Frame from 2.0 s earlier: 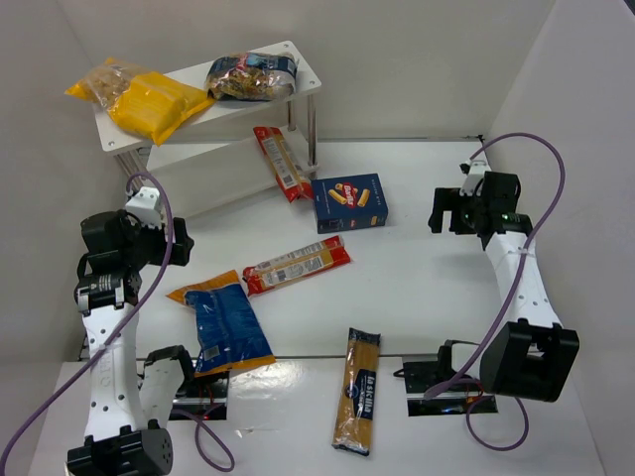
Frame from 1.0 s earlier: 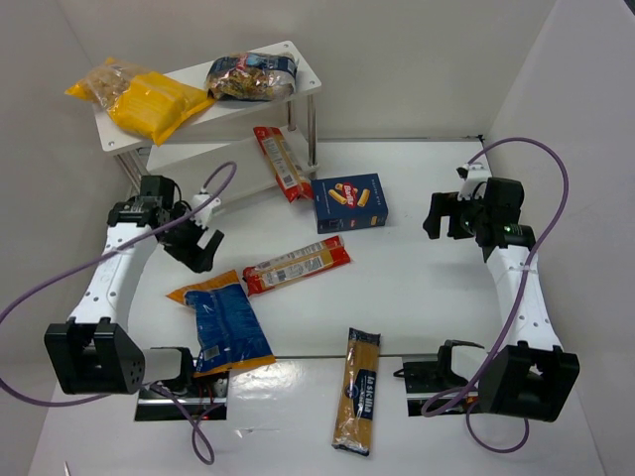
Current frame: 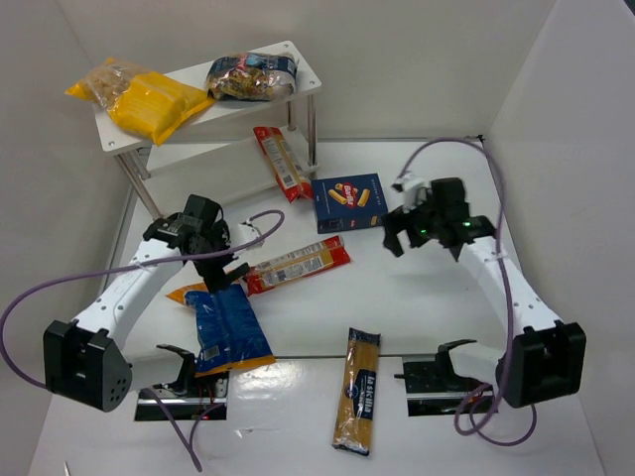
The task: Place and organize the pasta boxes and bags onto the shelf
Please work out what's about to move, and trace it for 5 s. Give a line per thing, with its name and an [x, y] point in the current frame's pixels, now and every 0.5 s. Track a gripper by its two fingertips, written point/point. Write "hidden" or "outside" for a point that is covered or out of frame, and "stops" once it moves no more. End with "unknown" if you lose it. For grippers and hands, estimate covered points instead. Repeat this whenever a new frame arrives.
robot's left gripper: [213, 258]/[227, 287] [202, 228]/[231, 249] [161, 229]/[198, 239] [165, 232]/[201, 241] [167, 231]/[202, 241] [168, 231]/[203, 241] [169, 231]/[204, 241] [169, 231]/[204, 241] [168, 229]/[204, 240] [202, 235]/[226, 259] [240, 247]/[248, 281]
robot's right gripper: [385, 243]/[411, 226] [347, 280]/[356, 248] [336, 261]/[334, 230] [331, 274]/[324, 246] [323, 269]/[315, 241] [320, 273]/[311, 246] [314, 275]/[306, 248] [302, 265]/[300, 256] [304, 268]/[304, 259] [303, 262]/[303, 253] [297, 270]/[296, 261]

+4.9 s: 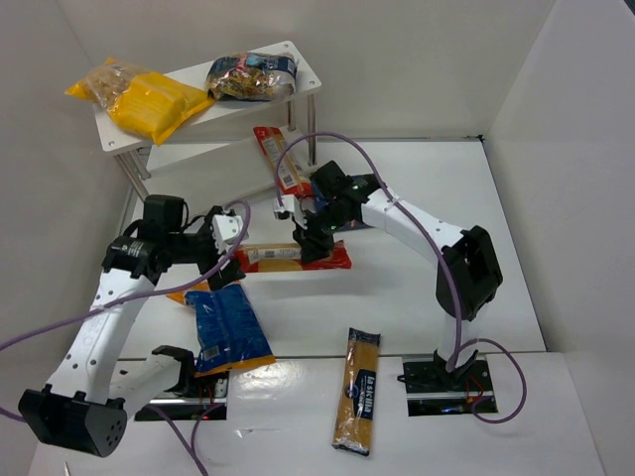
red spaghetti bag: [292, 257] [287, 260] [285, 259] [285, 257] [286, 254] [273, 235] [247, 221] [208, 210] [184, 199] [175, 193] [175, 190]
robot's left gripper: [234, 241]/[246, 275] [247, 259]/[251, 293] [250, 253]/[253, 289] [256, 252]/[260, 287] [263, 264]/[264, 275] [251, 245]/[256, 255] [230, 236]/[239, 244] [198, 229]/[209, 231] [178, 221]/[189, 220] [167, 213]/[178, 211] [172, 211]/[183, 209]
robot's right gripper: [302, 264]/[301, 254] [293, 271]/[292, 261] [292, 263]/[291, 253] [291, 261]/[290, 251] [291, 260]/[290, 250] [293, 236]/[296, 206] [302, 222]/[312, 191] [335, 216]/[351, 186] [383, 208]/[408, 184] [392, 214]/[419, 192] [397, 215]/[425, 194]

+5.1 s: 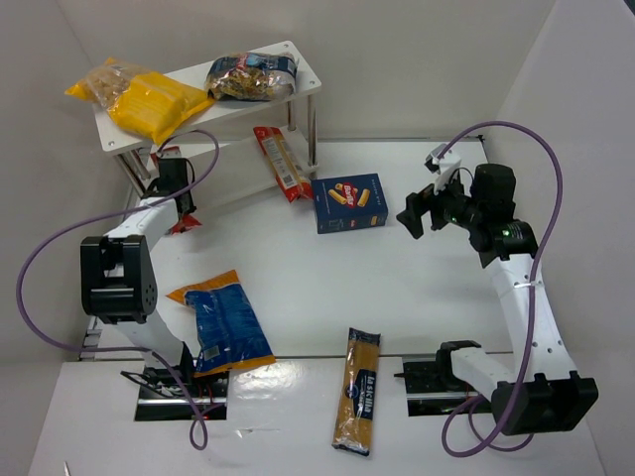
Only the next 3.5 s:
robot's left gripper: [171, 208]/[182, 206] [163, 205]/[173, 203] [157, 196]/[185, 190] [156, 196]/[189, 190] [187, 207]/[222, 211] [229, 235]/[254, 255] [194, 235]/[225, 252] [170, 236]/[205, 245]
robot's right gripper: [398, 215]/[426, 194] [399, 218]/[427, 196] [399, 221]/[426, 198] [399, 226]/[426, 203] [401, 228]/[429, 204] [407, 228]/[437, 208] [436, 231]/[471, 226] [443, 231]/[480, 229]

